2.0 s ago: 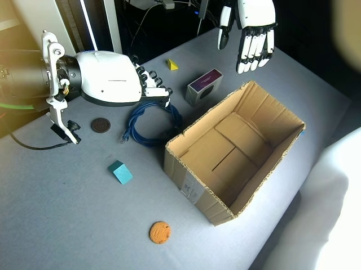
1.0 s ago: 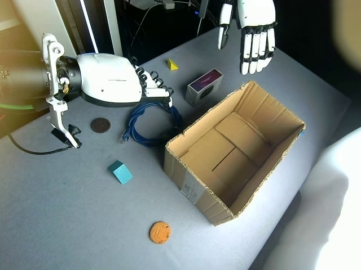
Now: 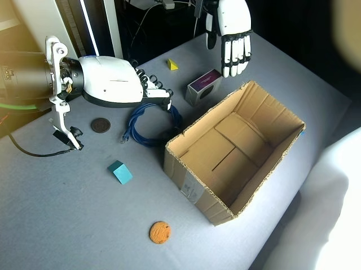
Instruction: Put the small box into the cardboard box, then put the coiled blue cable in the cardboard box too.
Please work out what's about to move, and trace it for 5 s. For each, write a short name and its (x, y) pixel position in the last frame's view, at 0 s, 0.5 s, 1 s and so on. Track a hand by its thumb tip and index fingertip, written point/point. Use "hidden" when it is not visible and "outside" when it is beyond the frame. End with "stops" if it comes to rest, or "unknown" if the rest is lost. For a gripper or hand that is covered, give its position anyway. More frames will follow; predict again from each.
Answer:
small white and purple box: (204, 87) (203, 87) (199, 88) (199, 88) (199, 88) (199, 88) (199, 88) (199, 88) (196, 86) (190, 78) (202, 76)
right robot hand: (209, 49)/(226, 77) (208, 53)/(221, 81) (205, 58)/(219, 86) (208, 62)/(226, 88) (202, 64)/(219, 91) (197, 67)/(216, 94) (193, 70)/(213, 97) (188, 72)/(205, 99) (187, 74)/(200, 98) (186, 75)/(192, 91) (196, 74)/(205, 85)

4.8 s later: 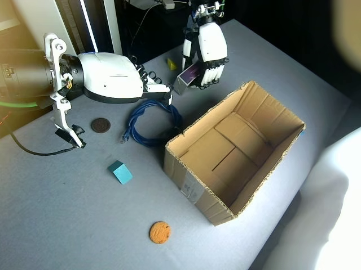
small white and purple box: (191, 76) (219, 74) (238, 71) (257, 68) (273, 68) (287, 69) (286, 73) (274, 79) (258, 87) (250, 96) (241, 115)
right robot hand: (186, 74)/(191, 87) (212, 73)/(225, 82) (230, 71)/(243, 82) (247, 70)/(260, 81) (263, 69)/(277, 80) (277, 68)/(293, 79) (276, 69)/(291, 82) (264, 73)/(278, 89) (248, 78)/(261, 96) (243, 81)/(259, 102) (243, 88)/(267, 110)

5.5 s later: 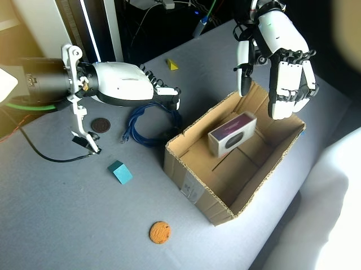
small white and purple box: (232, 134) (233, 140) (233, 143) stops
coiled blue cable: (153, 124) (153, 123) (153, 123) (153, 123) (153, 123) (157, 121) (157, 119) (160, 112) (172, 94) (187, 75) (202, 70)
left robot hand: (140, 100)/(177, 110) (137, 112)/(171, 120) (134, 123)/(166, 128) (133, 125)/(162, 130) (134, 125)/(161, 130) (133, 126)/(158, 131) (132, 128)/(154, 133) (134, 126)/(153, 130) (146, 112)/(163, 113) (163, 97)/(179, 95) (178, 94)/(195, 90)
right robot hand: (243, 96)/(276, 119) (247, 87)/(295, 111) (254, 79)/(307, 102) (260, 73)/(305, 92) (247, 66)/(285, 87) (232, 58)/(264, 83) (217, 51)/(241, 79) (204, 45)/(221, 76) (199, 42)/(212, 73) (196, 40)/(211, 72) (196, 39)/(212, 71)

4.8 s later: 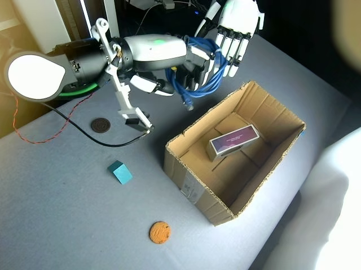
small white and purple box: (233, 143) (233, 143) (234, 144) (239, 148) (240, 150) (240, 150) (240, 150) (240, 150) (242, 144) (243, 141) (241, 141)
coiled blue cable: (196, 69) (211, 72) (231, 95) (245, 106) (247, 109) (256, 114) (257, 124) (258, 129) (251, 146) (243, 155) (240, 153)
open cardboard box: (232, 153) (232, 153) (234, 154) (240, 159) stops
left robot hand: (173, 92)/(191, 89) (186, 96)/(202, 93) (199, 117)/(217, 117) (209, 126)/(227, 130) (210, 128)/(229, 133) (215, 132)/(234, 140) (217, 138)/(236, 151) (218, 142)/(238, 157) (221, 138)/(257, 153) (221, 116)/(268, 129) (220, 97)/(266, 107)

